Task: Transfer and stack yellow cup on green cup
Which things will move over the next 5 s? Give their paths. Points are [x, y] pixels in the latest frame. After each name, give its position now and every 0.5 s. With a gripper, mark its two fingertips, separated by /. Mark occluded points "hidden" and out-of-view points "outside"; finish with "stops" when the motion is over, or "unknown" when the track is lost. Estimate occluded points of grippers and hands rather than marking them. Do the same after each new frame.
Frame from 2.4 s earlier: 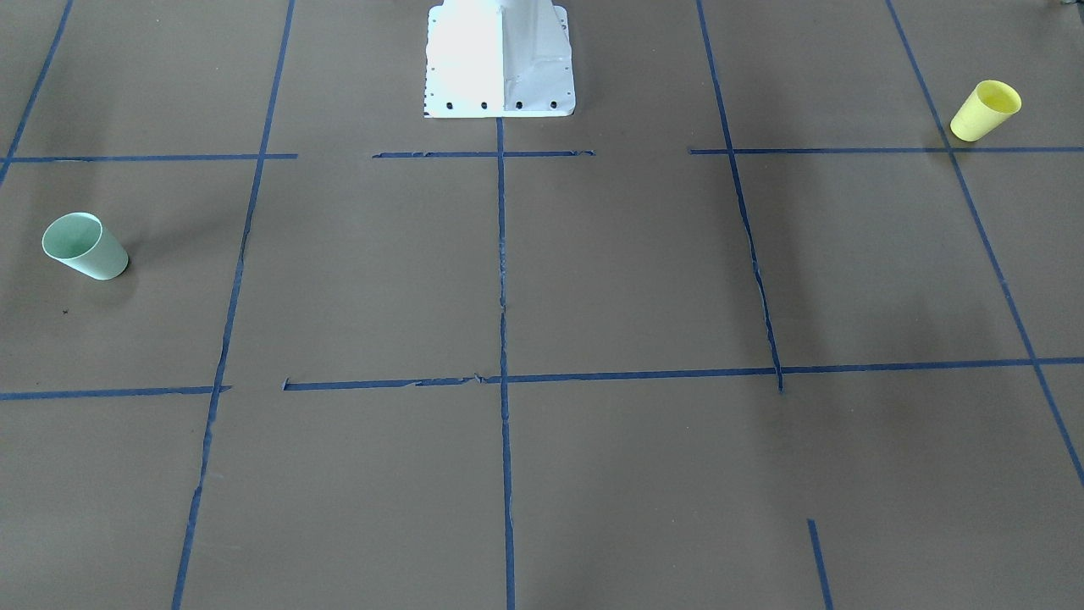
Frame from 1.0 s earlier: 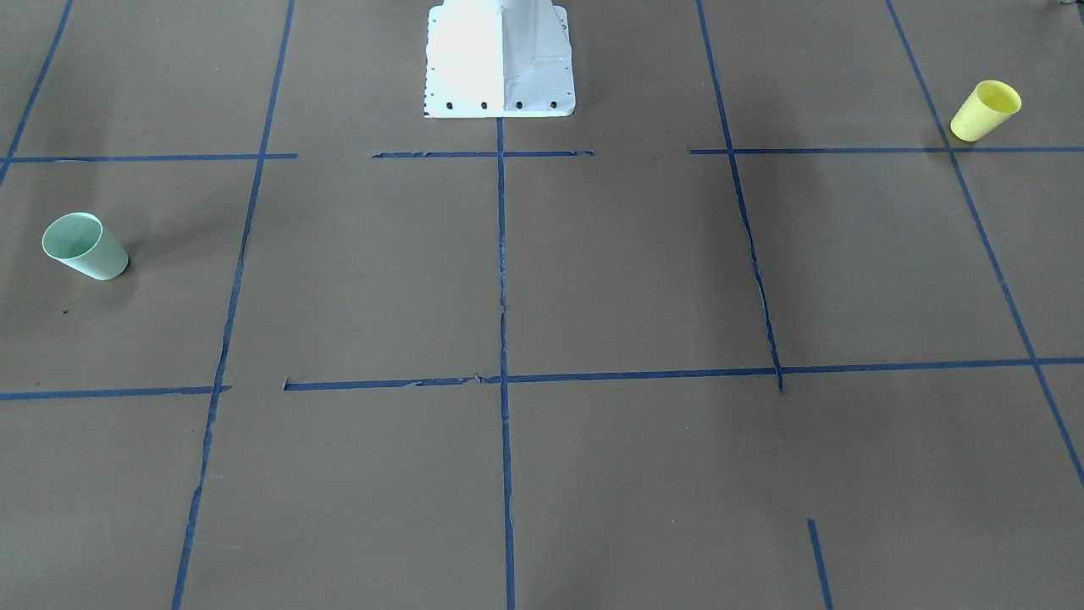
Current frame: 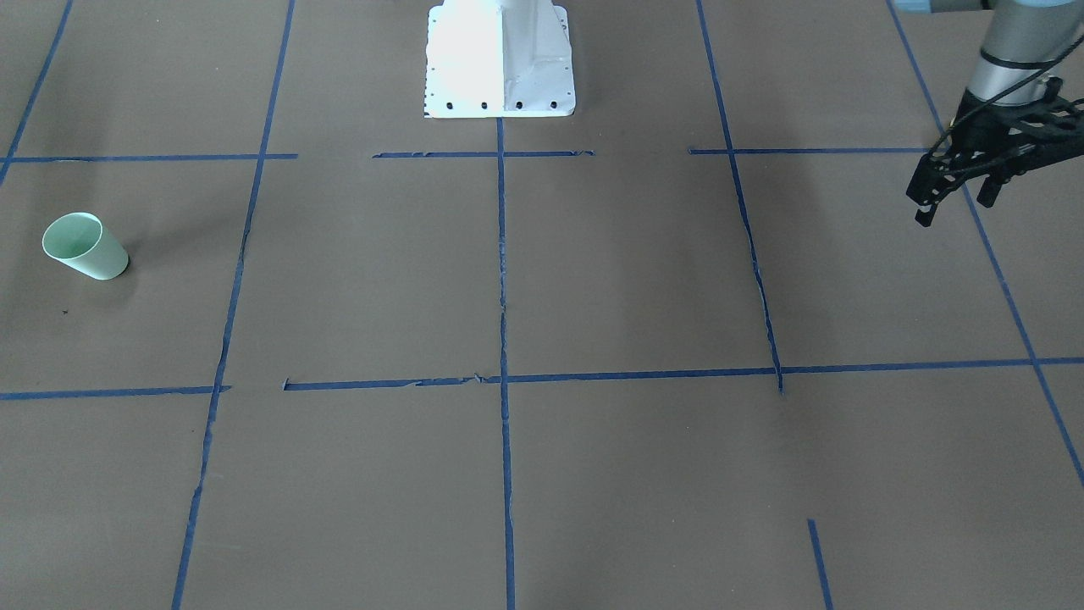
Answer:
yellow cup: hidden hidden [984, 110] [984, 110] [984, 110] [984, 110] [984, 110] [984, 110] [1002, 104] [1023, 97] [1046, 93]
robot's left gripper: [981, 207]/[924, 225] [942, 176]/[905, 215] [934, 104]/[923, 151] [922, 82]/[932, 120] [942, 86]/[951, 121] [952, 90]/[955, 125] [963, 92]/[965, 128] [978, 97]/[979, 133] [989, 101]/[991, 136] [998, 105]/[999, 133] [1050, 94]/[1050, 122]

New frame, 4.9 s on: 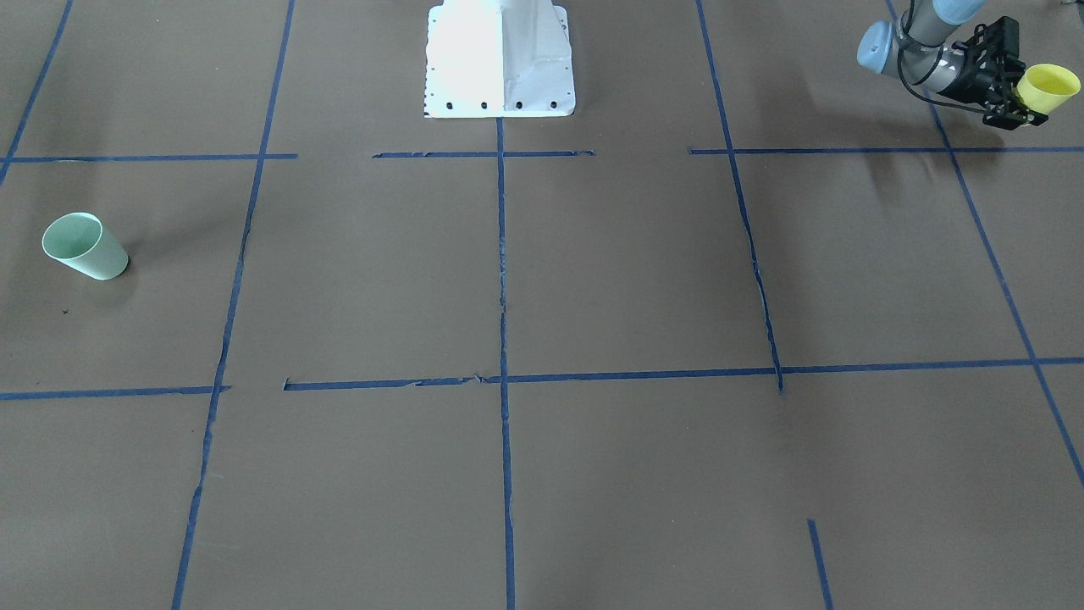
yellow cup: [1042, 91] [1070, 105] hidden hidden hidden hidden hidden hidden [684, 336] [567, 313] [526, 302]
robot's left gripper: [1043, 95]/[1043, 123] outside outside outside outside outside outside/[1052, 430] [886, 428]/[818, 417] [706, 375]/[643, 368] [592, 349]/[533, 347] [526, 330]/[470, 328]
robot's right gripper: outside outside outside outside outside outside outside outside outside [66, 248]/outside [213, 248]/[130, 256]

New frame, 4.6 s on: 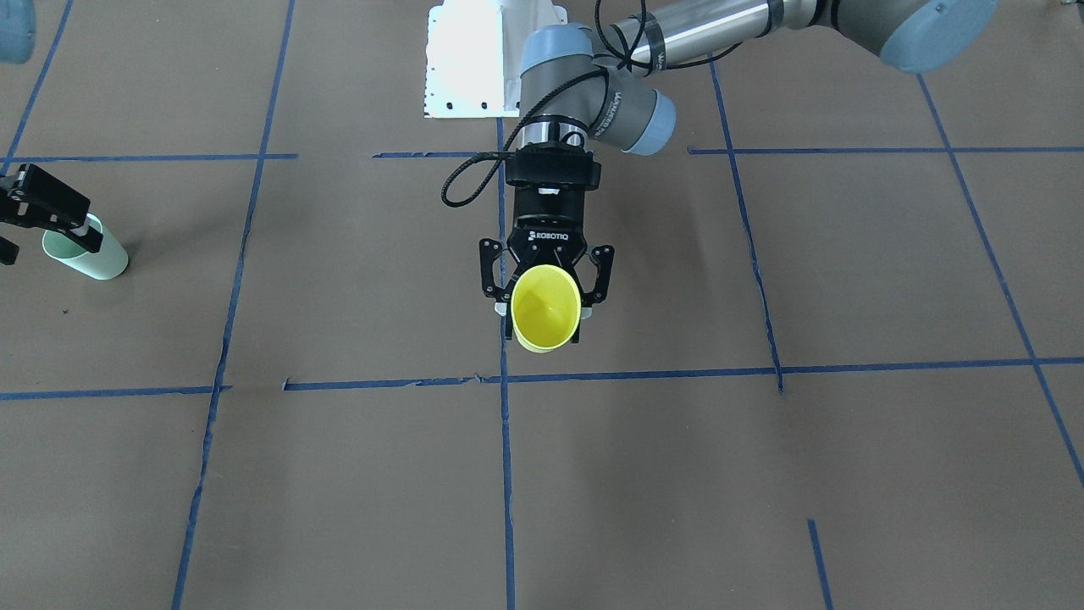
yellow cup: [545, 308] [522, 301] [498, 293] [481, 288] stops
robot's left gripper: [575, 346]/[516, 343] [519, 327]/[464, 325] [507, 317]/[453, 314] [507, 316]/[453, 314] [507, 317]/[453, 314] [508, 317]/[454, 315] [509, 317]/[455, 315] [509, 317]/[455, 315] [509, 317]/[456, 315] [510, 317]/[455, 314] [526, 313]/[452, 310]
robot's right gripper: [92, 250]/[12, 263] [242, 246]/[158, 253] [403, 277]/[317, 277] [486, 278]/[402, 277] [494, 280]/[419, 280] [485, 284]/[416, 284] [473, 287]/[425, 287] [471, 285]/[435, 285] [470, 285]/[438, 285] [455, 284]/[454, 284] [457, 283]/[455, 283]

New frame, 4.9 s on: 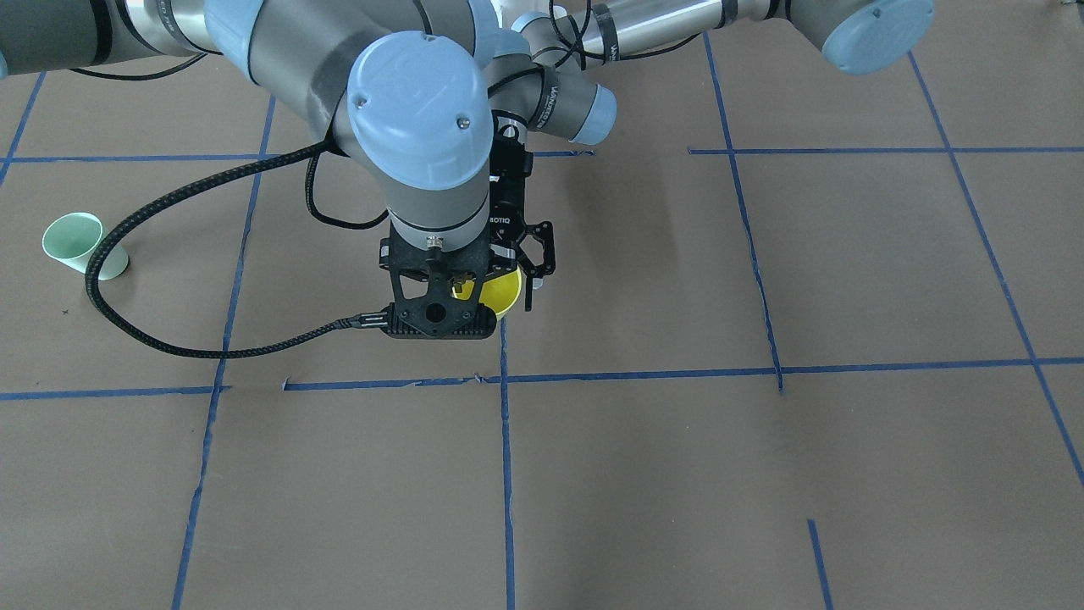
yellow cup: [488, 285] [470, 290] [452, 295] [354, 271] [206, 231] [108, 206] [46, 193] [41, 202] [44, 213] [56, 221] [67, 229]
robot's left gripper: [524, 312]/[450, 309] [538, 317]/[466, 315] [558, 327]/[488, 326] [636, 391]/[559, 384] [730, 390]/[652, 385] [790, 326]/[714, 327] [795, 312]/[720, 313] [790, 310]/[716, 310] [789, 307]/[714, 306] stops
robot's right gripper: [456, 283]/[455, 283] [462, 281]/[460, 281] [420, 292]/[417, 292] [305, 286]/[303, 286] [148, 235]/[146, 235] [36, 196]/[34, 197] outside outside outside [18, 219]/[9, 221] [29, 209]/outside

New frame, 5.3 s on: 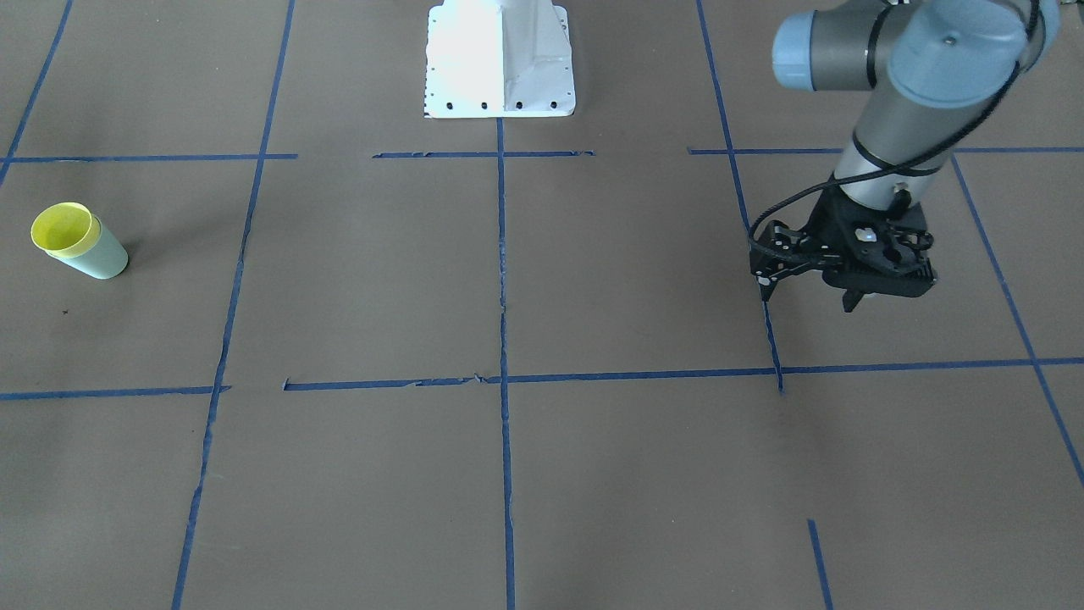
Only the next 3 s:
robot's left gripper: [837, 306]/[761, 296] [1009, 303]/[932, 281] outside/[1069, 219] outside stops

